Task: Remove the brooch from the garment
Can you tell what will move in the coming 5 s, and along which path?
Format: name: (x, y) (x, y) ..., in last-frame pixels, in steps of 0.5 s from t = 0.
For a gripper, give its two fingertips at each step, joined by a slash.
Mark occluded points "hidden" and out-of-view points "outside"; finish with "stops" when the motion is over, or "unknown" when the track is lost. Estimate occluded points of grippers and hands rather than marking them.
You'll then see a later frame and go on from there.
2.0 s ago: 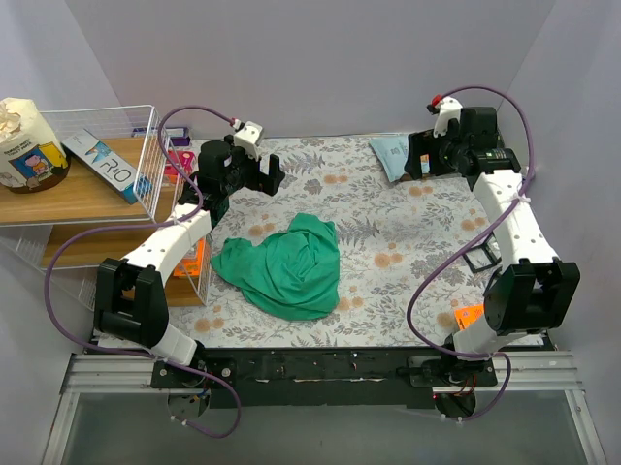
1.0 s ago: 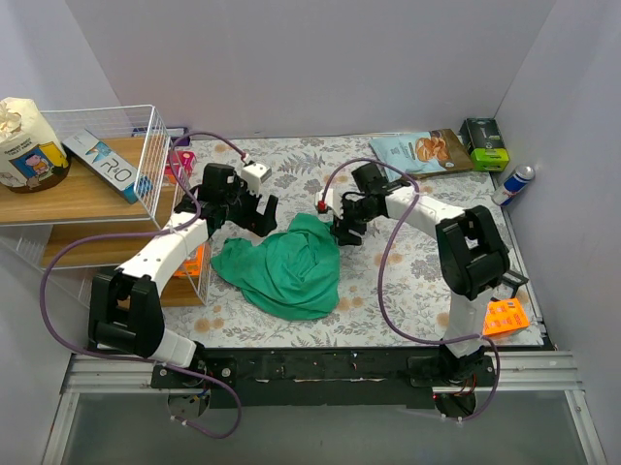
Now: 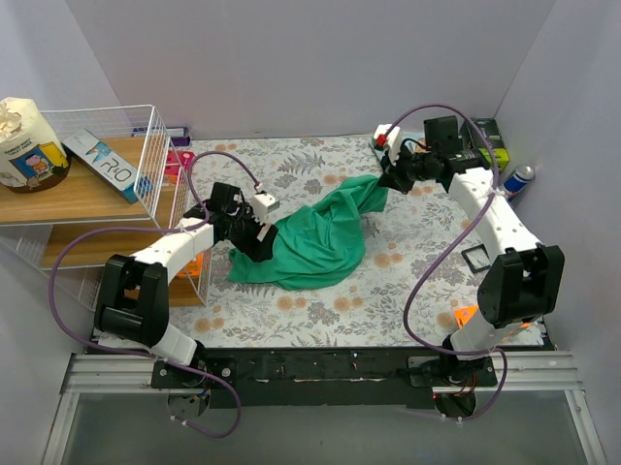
green shirt: (312, 241) (326, 239) (348, 176) (346, 164) (347, 243) (347, 245) (347, 245) (347, 237) (342, 222) stops
robot's left gripper: (255, 241)/(272, 256) (271, 250)/(276, 256) (278, 172)/(280, 174) (250, 159)/(253, 160) (254, 198)/(273, 214) (266, 213)/(285, 221) (263, 218)/(283, 227) (267, 216)/(285, 227) (276, 224)/(291, 234) (286, 234)/(290, 237) (289, 192)/(291, 194)
robot's right gripper: (377, 183)/(377, 183) (383, 206)/(383, 206) (420, 138)/(420, 138) (444, 143)/(444, 143) (426, 233)/(439, 214) (419, 207)/(434, 198) (399, 200)/(404, 196) (416, 156)/(416, 156) (425, 142)/(425, 142) (424, 147)/(424, 147) (438, 143)/(438, 143)

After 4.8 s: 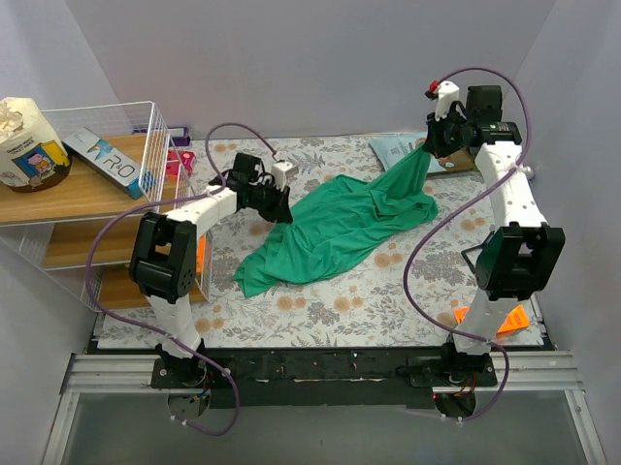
green shirt: (342, 222) (338, 211) (335, 218) (333, 224) (333, 224) (332, 223) (330, 216) (329, 184) (319, 150) (351, 181) (332, 253)
robot's left gripper: (291, 219)/(292, 220) (258, 164)/(260, 165) (246, 184)/(249, 185) (253, 188)/(255, 189) (254, 188)/(256, 190) (251, 188)/(253, 190) (250, 157)/(252, 159) (245, 107)/(248, 109) (210, 36)/(213, 38) (172, 18)/(177, 20) (247, 108)/(249, 110)
robot's right gripper: (426, 147)/(426, 147) (452, 139)/(452, 139) (444, 159)/(467, 152) (391, 237)/(395, 224) (387, 238)/(389, 227) (395, 233)/(395, 233) (419, 152)/(419, 152) (457, 96)/(457, 96) (466, 107)/(466, 107) (509, 92)/(509, 92) (424, 194)/(428, 189)

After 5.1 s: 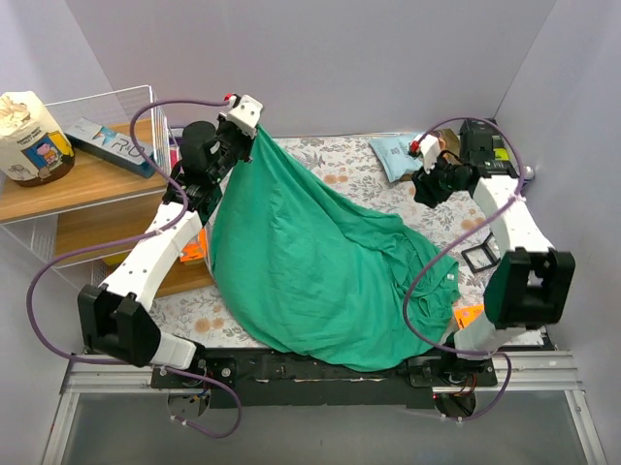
green shirt: (322, 274) (329, 271) (329, 272) (330, 273) (340, 268) (339, 179) (333, 155) (340, 215) (334, 265) (334, 272) (337, 274)
round blue brooch: hidden hidden hidden hidden (365, 217) hidden hidden (390, 230) (376, 240) (372, 243) (372, 243)
round grey brooch: hidden hidden hidden hidden (349, 224) hidden hidden (368, 234) (357, 241) stops
robot's left gripper: (253, 122)/(255, 123) (256, 136)/(258, 137) (240, 166)/(242, 168) (229, 176)/(231, 177) (271, 161)/(273, 162) (262, 31)/(265, 32) (221, 42)/(225, 44) (185, 26)/(190, 28) (244, 128)/(247, 129) (241, 154)/(244, 157) (265, 158)/(286, 175)
robot's right gripper: (416, 198)/(425, 187) (417, 270)/(419, 250) (411, 283)/(410, 264) (410, 272)/(410, 272) (429, 152)/(429, 152) (469, 55)/(469, 55) (515, 85)/(515, 85) (553, 92)/(553, 92) (468, 206)/(468, 206) (458, 215)/(460, 214) (411, 214)/(425, 199)

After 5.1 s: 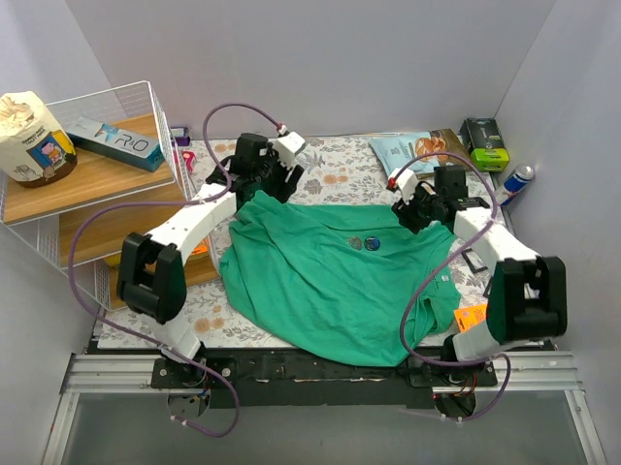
round blue brooch: (372, 243) (372, 241) (373, 238) (375, 231) (375, 229) (375, 229) hidden hidden hidden hidden hidden
round grey brooch: (354, 243) (355, 242) (357, 240) (360, 233) (360, 232) (359, 232) hidden hidden (360, 229) stops
robot's left gripper: (278, 176)/(295, 189) (286, 207)/(297, 216) (264, 214)/(277, 224) (256, 239)/(269, 251) (267, 241)/(278, 251) (254, 274)/(260, 279) (257, 269)/(266, 280) (258, 268)/(268, 279) (259, 267)/(269, 278) (267, 254)/(277, 264) (290, 224)/(301, 237)
robot's right gripper: (401, 222)/(410, 208) (393, 211)/(399, 200) (387, 199)/(387, 199) (388, 174)/(388, 174) (385, 205)/(391, 191) (373, 226)/(375, 212) (369, 239)/(369, 223) (374, 229)/(374, 217) (377, 215)/(378, 213) (377, 219)/(377, 219) (375, 219)/(375, 219)

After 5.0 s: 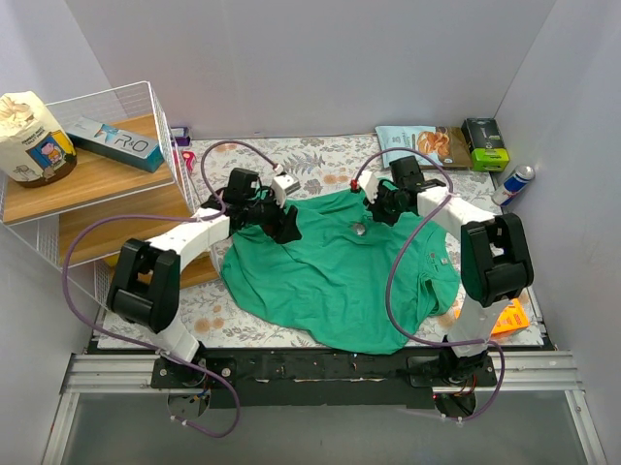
round grey brooch: (358, 229) (359, 230) (361, 232) (372, 223) (372, 224) (374, 229) stops
robot's left gripper: (291, 224)/(302, 237) (342, 225)/(352, 236) (368, 210)/(377, 223) (368, 218)/(374, 227) (369, 219)/(373, 225) (371, 226)/(374, 231) (371, 222)/(375, 226) (362, 225)/(370, 235) (370, 227)/(373, 238) (373, 231)/(374, 236) (373, 231)/(374, 236)
robot's right gripper: (375, 219)/(375, 219) (376, 220)/(376, 220) (378, 218)/(378, 218) (377, 219)/(377, 219) (377, 220)/(377, 220) (375, 228)/(375, 228) (377, 224)/(377, 224) (376, 230)/(376, 230) stops

